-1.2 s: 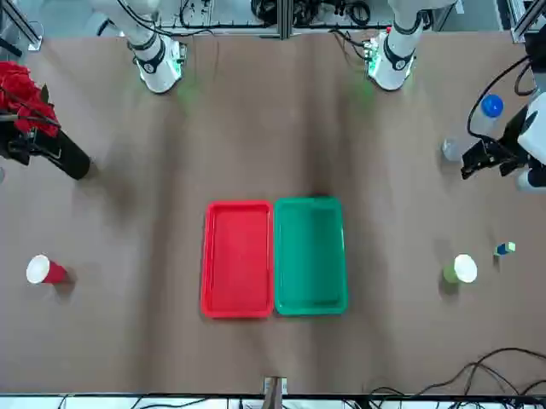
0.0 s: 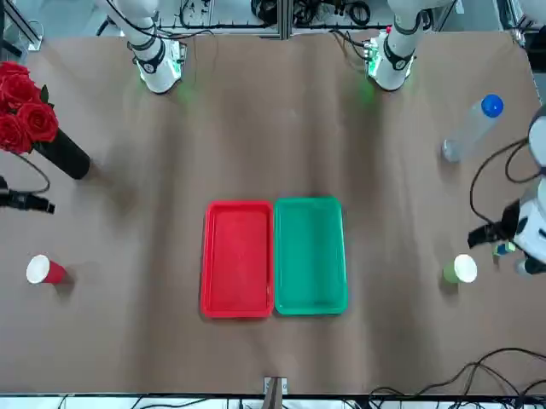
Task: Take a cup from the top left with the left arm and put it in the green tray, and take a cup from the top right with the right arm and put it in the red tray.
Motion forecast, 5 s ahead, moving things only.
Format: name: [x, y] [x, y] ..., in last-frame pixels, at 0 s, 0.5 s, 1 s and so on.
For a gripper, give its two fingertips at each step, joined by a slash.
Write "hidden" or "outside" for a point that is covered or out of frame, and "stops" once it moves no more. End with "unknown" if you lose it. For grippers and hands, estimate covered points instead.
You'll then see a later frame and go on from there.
red paper cup: [45, 270] [45, 270] [45, 270] [45, 270] [45, 271] [46, 274] [78, 268] [109, 262] [163, 252] [207, 242] [229, 237]
left gripper: [54, 211]/[54, 205] [55, 235]/[55, 228] [56, 258]/[55, 250] [64, 269]/[62, 259] [65, 275]/[64, 263] [60, 275]/[59, 262] [86, 273]/[86, 261] [113, 270]/[113, 261] [162, 266]/[166, 255] [208, 258]/[214, 248] [233, 252]/[239, 244]
right gripper: [470, 247]/[468, 236] [459, 259]/[458, 249] [449, 271]/[447, 262] [444, 272]/[444, 262] [447, 273]/[445, 264] [449, 274]/[447, 264] [385, 256]/[382, 247] [322, 239]/[317, 230] [305, 251]/[302, 242] [303, 259]/[299, 250] [310, 265]/[305, 256]

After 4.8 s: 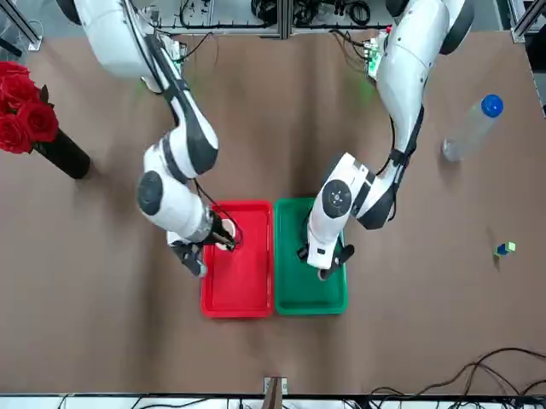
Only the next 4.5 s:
red paper cup: [227, 234] [232, 241] [229, 245] [230, 245] [231, 248] stops
left gripper: [230, 250]/[235, 241] [238, 255]/[243, 247] [237, 258]/[241, 251] [235, 259]/[240, 251] [241, 260]/[246, 251] [232, 261]/[237, 252] [171, 269]/[177, 261] [97, 245]/[106, 236] [87, 213]/[92, 200] [77, 181]/[78, 164]
right gripper: [302, 261]/[298, 251] [321, 272]/[317, 263] [382, 253]/[378, 244] [425, 205]/[421, 192] [435, 181]/[432, 165] [442, 167]/[438, 149] [440, 169]/[437, 151] [436, 172]/[433, 153] stops

